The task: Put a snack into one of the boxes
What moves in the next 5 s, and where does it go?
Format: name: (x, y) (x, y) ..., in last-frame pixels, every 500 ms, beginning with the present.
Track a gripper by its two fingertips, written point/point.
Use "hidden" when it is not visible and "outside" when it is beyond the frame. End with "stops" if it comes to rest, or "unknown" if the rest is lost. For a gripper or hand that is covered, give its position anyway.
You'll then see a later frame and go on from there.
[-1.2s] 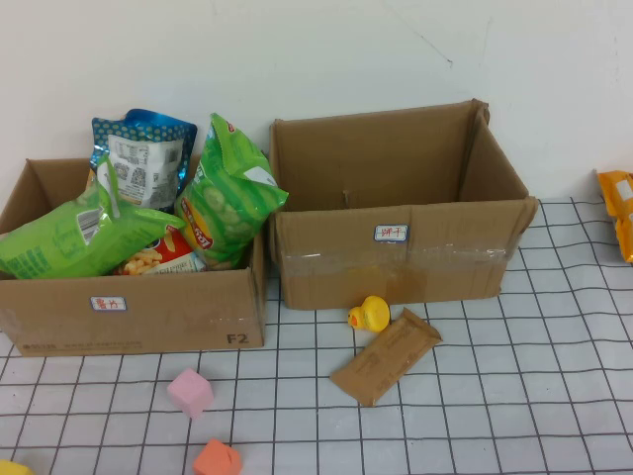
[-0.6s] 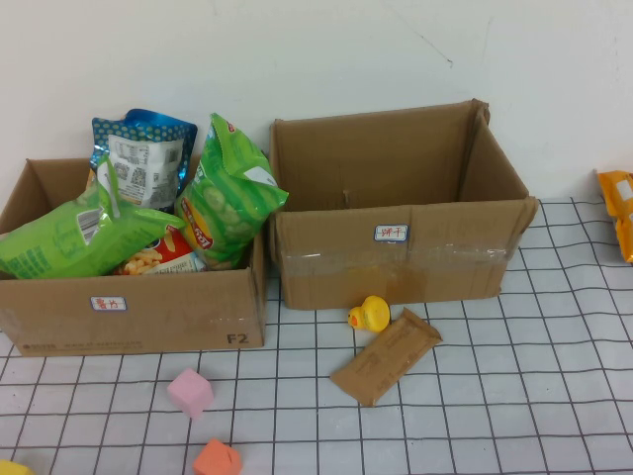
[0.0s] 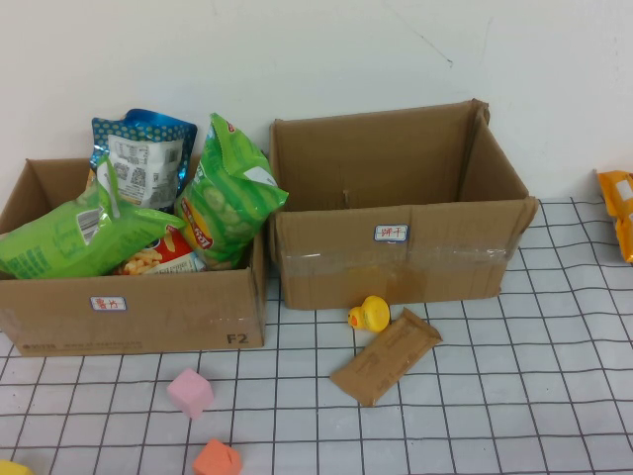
brown snack packet: (387, 357) (387, 357) (387, 357) (387, 357) (387, 357) (387, 357) (387, 357) (388, 358) (389, 359) (388, 353) (381, 330)
robot's right gripper: outside outside outside (557, 369)/(557, 369) (427, 372)/(424, 368) (395, 383)/(365, 347) (384, 393)/(356, 359) (381, 395)/(355, 362) (379, 394)/(357, 365) (375, 401)/(368, 391) (358, 346)/(354, 336)

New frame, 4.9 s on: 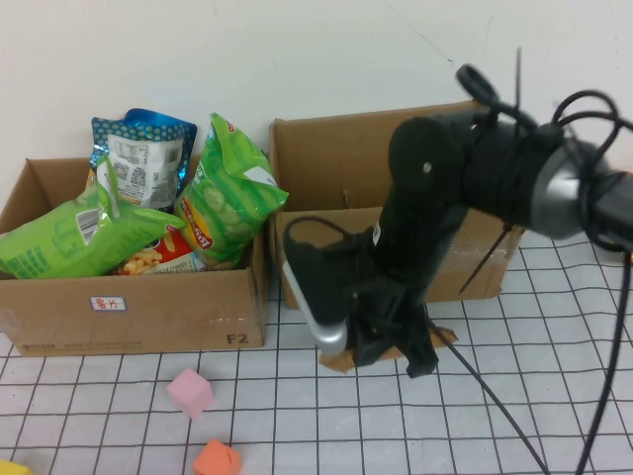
brown snack packet: (387, 345) (341, 209) hidden hidden hidden hidden hidden hidden hidden hidden hidden
robot's right gripper: (362, 357)/(357, 348) (311, 217)/(311, 206) (313, 100)/(317, 91) (312, 146)/(330, 121) (425, 89)/(426, 89) outside outside outside outside outside outside

